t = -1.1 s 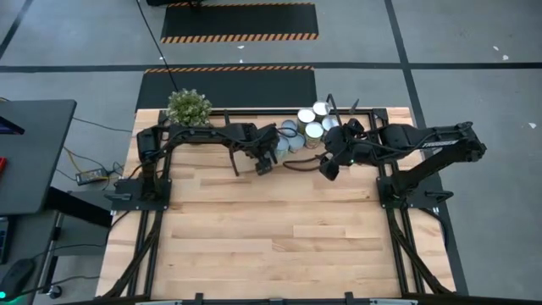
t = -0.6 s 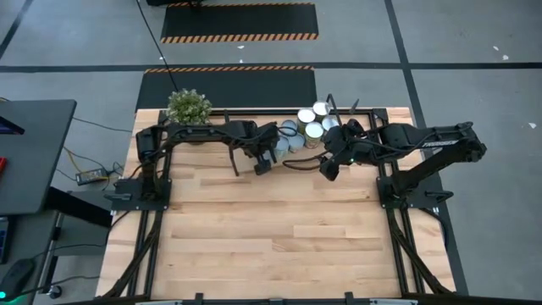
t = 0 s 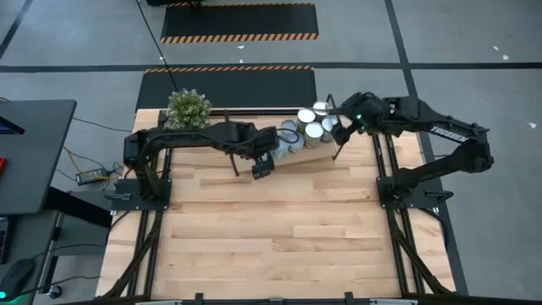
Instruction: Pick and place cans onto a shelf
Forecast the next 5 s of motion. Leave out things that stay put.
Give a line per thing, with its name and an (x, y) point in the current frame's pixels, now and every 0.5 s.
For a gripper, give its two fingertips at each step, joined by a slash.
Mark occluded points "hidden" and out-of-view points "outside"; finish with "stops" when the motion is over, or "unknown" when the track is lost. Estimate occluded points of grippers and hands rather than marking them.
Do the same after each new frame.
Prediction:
robot's left gripper: (259, 144)/(266, 162) (260, 154)/(266, 169) (242, 160)/(248, 168) (222, 157)/(225, 159) (207, 157)/(209, 157) (206, 162)/(206, 162) (215, 173)/(215, 173) stops
robot's right gripper: (331, 130)/(348, 117) (332, 125)/(345, 114) (336, 145)/(342, 137) (347, 151)/(350, 146) (346, 152)/(346, 150) (340, 153)/(338, 153) (340, 151)/(339, 150) (337, 160)/(340, 149) stops

